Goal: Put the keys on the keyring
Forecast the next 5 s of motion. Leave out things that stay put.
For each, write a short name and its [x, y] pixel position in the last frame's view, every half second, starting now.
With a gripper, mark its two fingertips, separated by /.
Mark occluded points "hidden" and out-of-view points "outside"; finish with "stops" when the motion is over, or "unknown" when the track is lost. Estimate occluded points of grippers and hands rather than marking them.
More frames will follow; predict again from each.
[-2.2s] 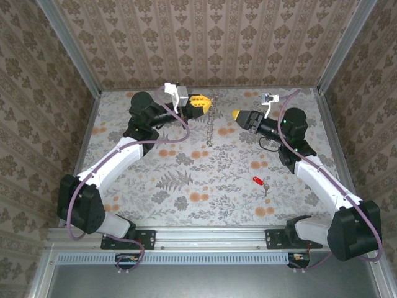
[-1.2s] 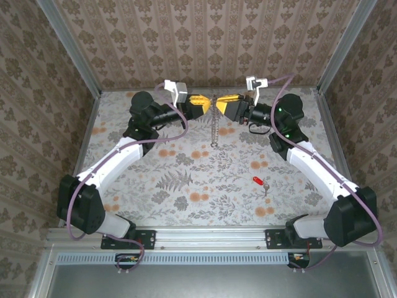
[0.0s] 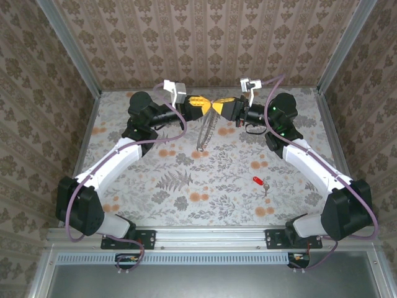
large metal keyring with small rings: [207, 127] [210, 127] [213, 125] [212, 128] [208, 124] [212, 121] [214, 119] [214, 120] [215, 119] [212, 117] [215, 119]
robot's left gripper: [210, 104]/[210, 104] [202, 98]/[206, 108] [203, 102]/[204, 111] [207, 105]/[207, 112] [209, 96]/[209, 99] [206, 91]/[206, 92] [211, 94]/[210, 96] [214, 96]/[213, 98] stops
robot's right gripper: [213, 105]/[213, 105] [214, 106]/[214, 106] [214, 104]/[214, 104] [213, 105]/[213, 105] [214, 101]/[214, 101] [216, 98]/[216, 98] [218, 94]/[218, 94] stops

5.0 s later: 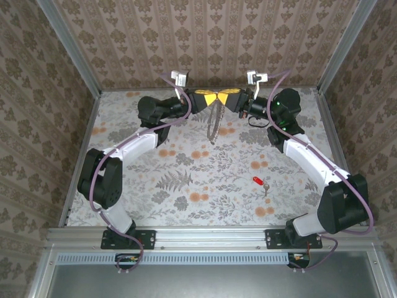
large metal keyring with small rings: [215, 119] [213, 117] [212, 130] [204, 135] [202, 132] [209, 133] [208, 137] [205, 135] stops
robot's left gripper: [215, 96]/[215, 96] [213, 100]/[213, 100] [210, 114]/[210, 114] [204, 117]/[204, 117] stops
robot's right gripper: [220, 94]/[220, 93] [247, 102]/[252, 103] [257, 146]/[266, 150] [263, 175]/[273, 179] [260, 181]/[269, 184] [244, 168]/[250, 171] [253, 177]/[264, 180] [254, 183]/[264, 186] [254, 186]/[258, 187] [252, 187]/[260, 188] [255, 188]/[263, 188]

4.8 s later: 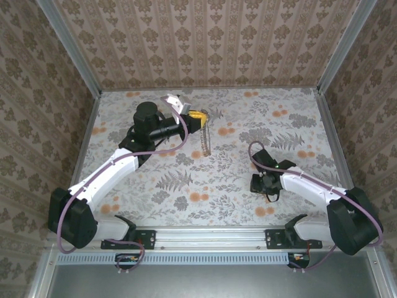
robot's right gripper: [255, 188]/[263, 190] [254, 188]/[261, 188] [256, 188]/[261, 188] [257, 189]/[261, 189] [257, 189]/[261, 189] [258, 187]/[261, 187] [257, 187]/[262, 187] [258, 188]/[261, 188] [258, 183]/[259, 183] [246, 150]/[246, 150] [240, 137]/[240, 137]

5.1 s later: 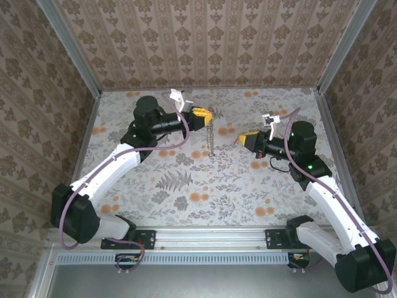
large metal keyring with small rings: [210, 132] [218, 132] [229, 135] [227, 137] [226, 136] stops
key with red tag: [237, 140] [239, 136] [236, 126] [231, 124] [228, 124] [228, 126] [228, 127] [227, 127] stops
robot's left gripper: [211, 116]/[211, 116] [220, 113]/[220, 113] [226, 116]/[226, 116] [226, 118]/[226, 118] stops
robot's right gripper: [240, 136]/[240, 136] [243, 132]/[243, 132] [240, 122]/[240, 122] [236, 119]/[236, 119] [230, 119]/[231, 119] [233, 122]/[233, 122] [231, 123]/[231, 123] [229, 122]/[229, 122] [229, 122]/[229, 121] [229, 120]/[229, 120] [228, 118]/[229, 118]

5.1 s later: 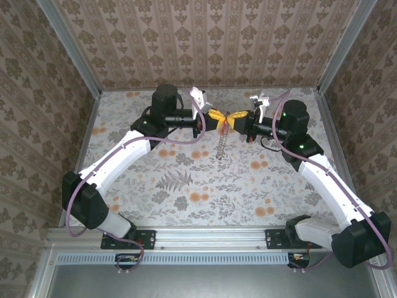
large metal keyring with small rings: [223, 136] [222, 135] [223, 136] [223, 135] [224, 136] [225, 135] [225, 133] [225, 131] [222, 127] [218, 122] [214, 116]
key with red tag: [225, 124] [226, 124] [227, 124] [227, 123] [227, 123] [228, 123] [227, 122] [227, 122] [224, 118] [220, 112] [217, 106]
robot's left gripper: [225, 120]/[225, 120] [225, 119]/[225, 120] [226, 119]/[226, 119] [226, 119]/[226, 119] [225, 119]/[225, 119] [226, 118]/[226, 118] [226, 115]/[226, 115] [226, 111]/[226, 111] [220, 105]/[220, 105] [210, 93]/[210, 93] [210, 94]/[210, 94]
robot's right gripper: [228, 118]/[229, 117] [230, 119]/[231, 119] [233, 119]/[233, 119] [232, 118]/[232, 118] [230, 119]/[230, 119] [230, 121]/[230, 121] [228, 119]/[228, 119] [231, 117]/[233, 114] [241, 104]/[245, 103] [233, 95]/[236, 95] [222, 87]/[224, 87]

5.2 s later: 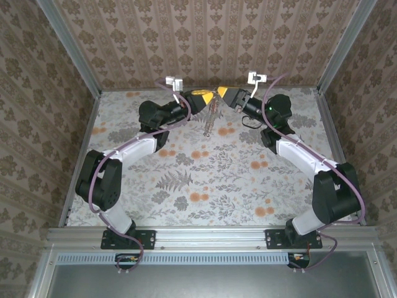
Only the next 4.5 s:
robot's left gripper: [212, 94]/[212, 94] [212, 94]/[212, 94] [212, 94]/[212, 94] [212, 94]/[212, 94] [212, 94]/[212, 94] [211, 93]/[211, 93] [211, 92]/[211, 92] [210, 92]/[210, 92] [194, 83]/[196, 86] [190, 86]/[192, 91]
robot's right gripper: [219, 88]/[220, 88] [218, 91]/[218, 90] [217, 93]/[218, 92] [215, 95]/[216, 94] [215, 97]/[215, 96] [214, 95]/[214, 95] [214, 94]/[214, 94] [213, 93]/[213, 93] [215, 98]/[215, 98] [218, 102]/[218, 102]

